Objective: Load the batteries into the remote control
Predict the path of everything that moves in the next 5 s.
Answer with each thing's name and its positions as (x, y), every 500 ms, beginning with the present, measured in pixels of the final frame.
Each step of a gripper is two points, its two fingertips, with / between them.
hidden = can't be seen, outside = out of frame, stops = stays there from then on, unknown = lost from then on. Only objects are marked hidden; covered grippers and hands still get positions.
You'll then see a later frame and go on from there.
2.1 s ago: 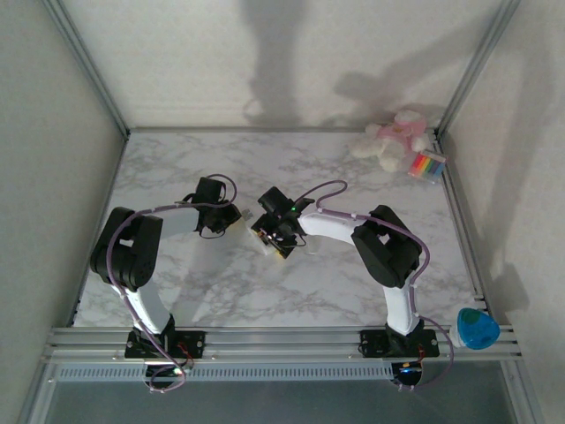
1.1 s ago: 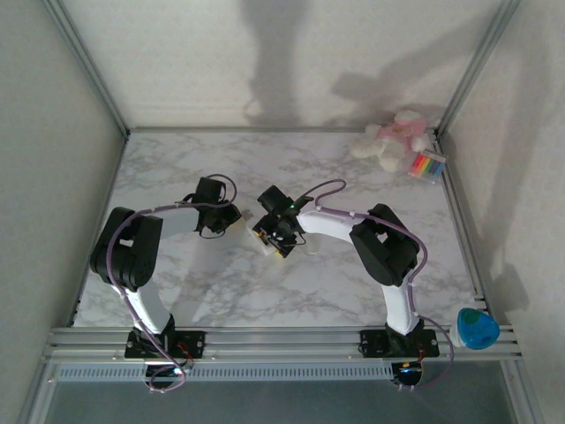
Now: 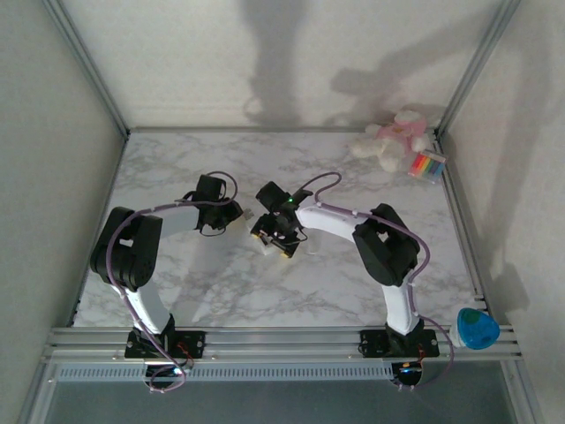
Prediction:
robot's left gripper: (233, 217)/(239, 213) (230, 207)/(243, 199) (213, 199)/(235, 183) (207, 208)/(229, 191) (206, 212)/(228, 194) (204, 213)/(227, 196) (205, 214)/(228, 199) stops
robot's right gripper: (259, 238)/(281, 252) (271, 221)/(295, 228) (278, 209)/(299, 208) (277, 215)/(295, 209) (280, 218)/(292, 212) (279, 219)/(286, 215) (280, 218)/(284, 216) (268, 229)/(273, 227) (270, 238)/(274, 237) stops

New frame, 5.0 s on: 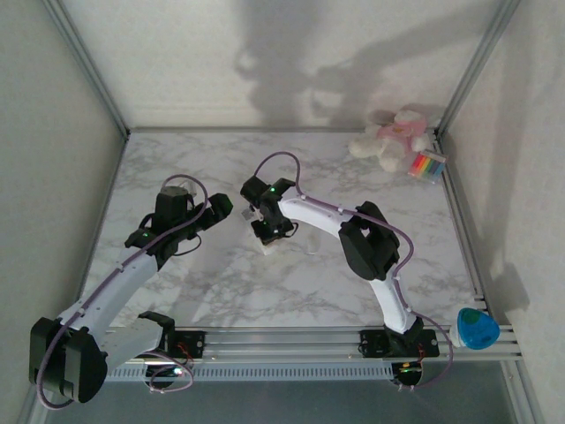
robot's left gripper: (203, 217)/(226, 202) (203, 217)/(226, 202) (203, 217)/(226, 202) (204, 219)/(228, 204) (216, 214)/(244, 210) (238, 213)/(261, 222) (250, 223)/(270, 235) (250, 227)/(270, 239) (251, 226)/(271, 239) (250, 222)/(270, 233) (228, 197)/(252, 201)
robot's right gripper: (268, 241)/(271, 240) (268, 243)/(272, 241) (265, 241)/(270, 239) (260, 240)/(273, 234) (272, 237)/(292, 232) (292, 235)/(322, 235) (300, 237)/(329, 239) (300, 238)/(329, 240) (302, 244)/(330, 246) (291, 253)/(316, 254) (268, 256)/(292, 253)

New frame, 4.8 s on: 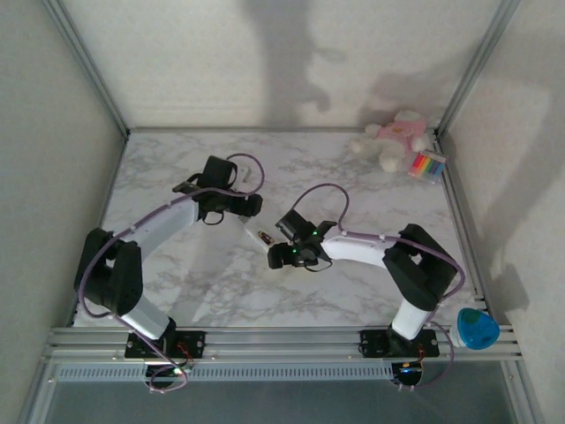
robot's left gripper: (234, 198)/(257, 204) (225, 200)/(249, 204) (228, 202)/(251, 205) (245, 221)/(266, 223) (253, 228)/(271, 232) (252, 226)/(272, 231) (252, 226)/(273, 232) stops
robot's right gripper: (274, 262)/(298, 260) (267, 254)/(291, 250) (275, 250)/(299, 246) (284, 238)/(312, 238) (307, 239)/(336, 244) (306, 239)/(335, 245) (305, 239)/(333, 245) (304, 240)/(333, 246) stops

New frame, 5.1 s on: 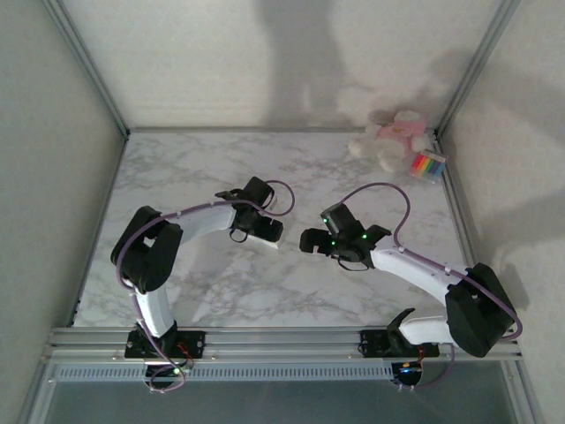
robot's left gripper: (253, 226)/(275, 234) (253, 227)/(275, 235) (253, 227)/(276, 235) (252, 226)/(277, 235) (252, 226)/(276, 233) (251, 226)/(274, 233) (252, 226)/(276, 234) (244, 221)/(273, 226) (220, 234)/(247, 221) (227, 237)/(248, 219) (238, 221)/(259, 205)
robot's right gripper: (306, 243)/(335, 250) (306, 244)/(334, 250) (306, 244)/(334, 250) (306, 244)/(334, 250) (306, 244)/(334, 250) (306, 244)/(334, 250) (305, 246)/(334, 252) (304, 242)/(327, 244) (304, 239)/(321, 238) stops

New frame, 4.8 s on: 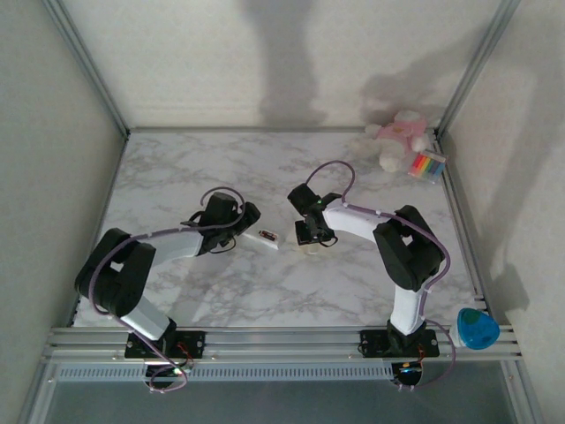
white battery cover: (313, 240) (313, 240) (307, 240) (290, 238) (274, 237) (264, 236) (264, 237) (265, 239) stops
robot's left gripper: (233, 231)/(254, 213) (244, 215)/(265, 201) (242, 203)/(264, 190) (205, 215)/(229, 199) (180, 230)/(202, 209) (177, 236)/(199, 214) (176, 236)/(199, 214) (176, 237)/(198, 215) (176, 238)/(198, 217) (178, 238)/(200, 217) (182, 238)/(204, 217)
robot's right gripper: (305, 239)/(318, 237) (306, 241)/(317, 239) (309, 240)/(315, 239) (282, 233)/(289, 231) (263, 232)/(269, 229) (257, 232)/(263, 229) (259, 233)/(265, 229) (259, 234)/(266, 230) (261, 237)/(269, 232) (260, 238)/(273, 231) (264, 233)/(276, 227)

